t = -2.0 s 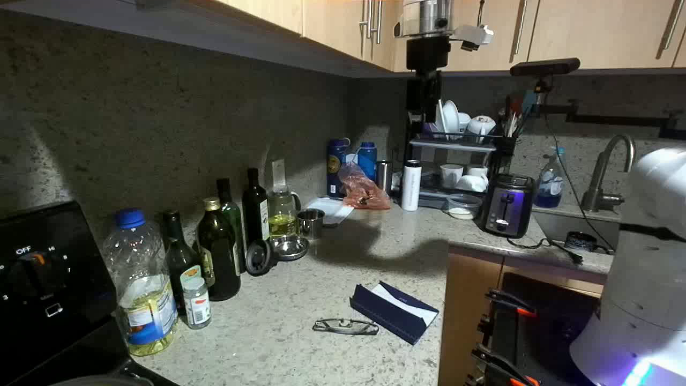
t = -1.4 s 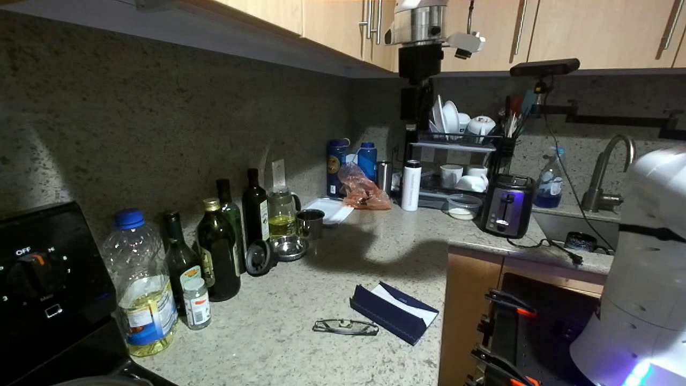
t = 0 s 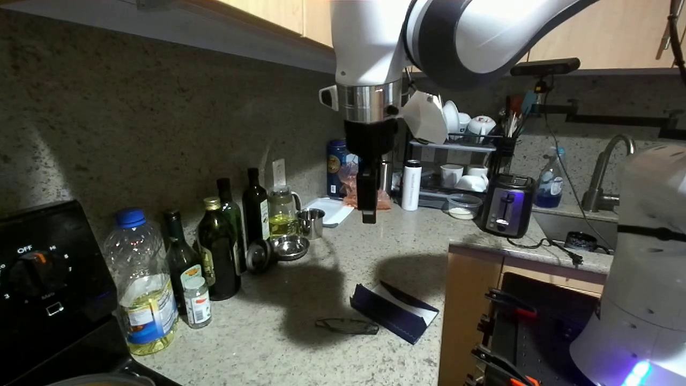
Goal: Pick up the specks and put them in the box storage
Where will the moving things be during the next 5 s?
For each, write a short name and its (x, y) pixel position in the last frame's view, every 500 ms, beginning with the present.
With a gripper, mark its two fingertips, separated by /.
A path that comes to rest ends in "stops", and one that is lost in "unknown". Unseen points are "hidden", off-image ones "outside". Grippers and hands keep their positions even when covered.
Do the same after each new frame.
gripper: (372, 191)/(368, 221) (371, 193)/(368, 223) (370, 226)/(370, 263) (370, 259)/(369, 299) (369, 286)/(369, 328) (359, 295)/(358, 334) (354, 301)/(353, 327) (351, 307)/(351, 332) (350, 323)/(350, 341) stops

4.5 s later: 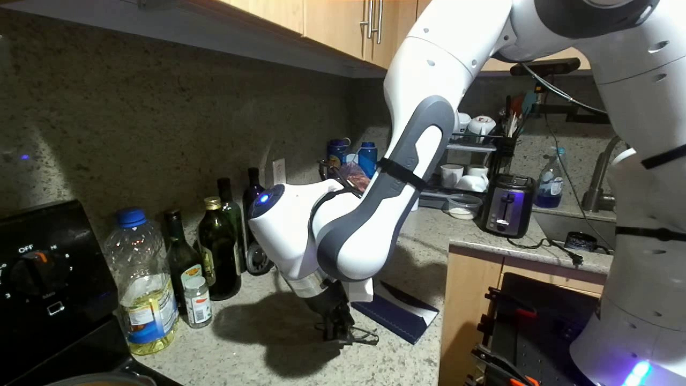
gripper: (349, 325)/(349, 340) (349, 322)/(349, 339) (344, 315)/(344, 328) (344, 315)/(343, 319) (344, 315)/(344, 316) (343, 315)/(343, 316) (338, 308)/(338, 308) (343, 311)/(343, 311) (341, 316)/(341, 316) (344, 316)/(344, 322) (351, 314)/(351, 321)

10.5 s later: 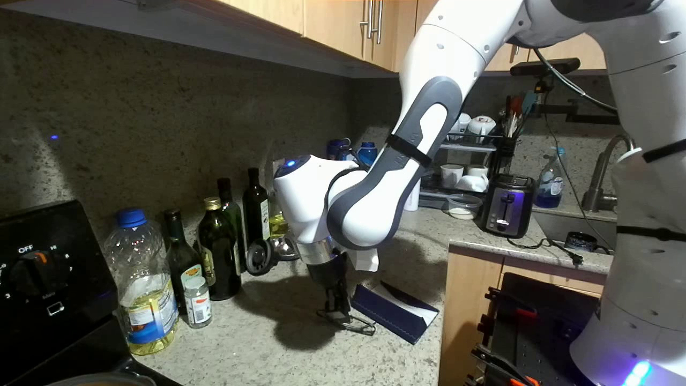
black-framed eyeglasses: (346, 322) (346, 322) (346, 322) (345, 321) (345, 320) (344, 319) (342, 317) (341, 312) (346, 297) (351, 283) (360, 266)
gripper: (345, 311)/(345, 320) (345, 309)/(345, 320) (346, 309)/(346, 320) (347, 313)/(347, 319) (347, 315)/(347, 316) (345, 312)/(345, 313) (343, 309)/(343, 310) (344, 305)/(344, 306) (346, 296)/(346, 296) (352, 278)/(352, 278) (361, 260)/(361, 260)

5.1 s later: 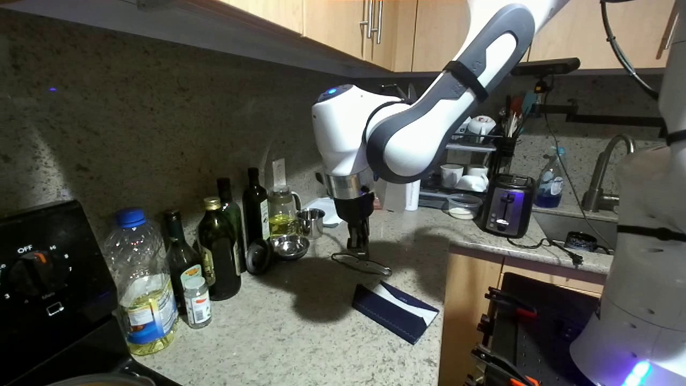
black-framed eyeglasses: (361, 264) (382, 264) (392, 271) (401, 279) (405, 288) (406, 294) (403, 295) (399, 297) (395, 298) (391, 302) (390, 305)
gripper: (363, 258)/(363, 259) (384, 258)/(384, 259) (395, 262)/(395, 262) (403, 273)/(403, 273) (407, 283)/(406, 284) (408, 289)/(408, 289) (406, 290)/(406, 290) (402, 292)/(402, 292) (396, 291)/(396, 292) (396, 300)/(396, 300) (392, 307)/(392, 307)

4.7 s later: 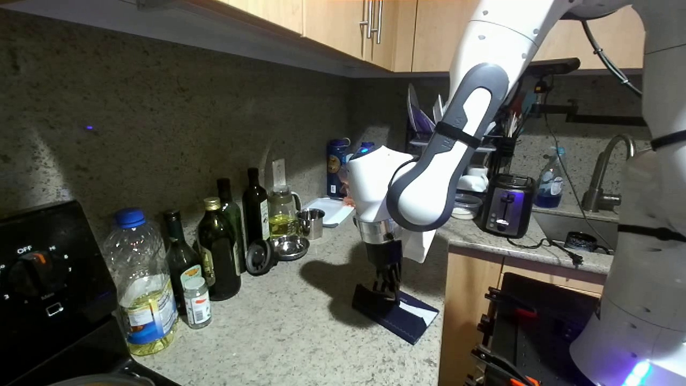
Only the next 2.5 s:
gripper: (394, 304)/(394, 305) (391, 306)/(391, 306) (391, 292)/(386, 302) (394, 274)/(383, 293) (393, 266)/(381, 291) (389, 273)/(379, 302)

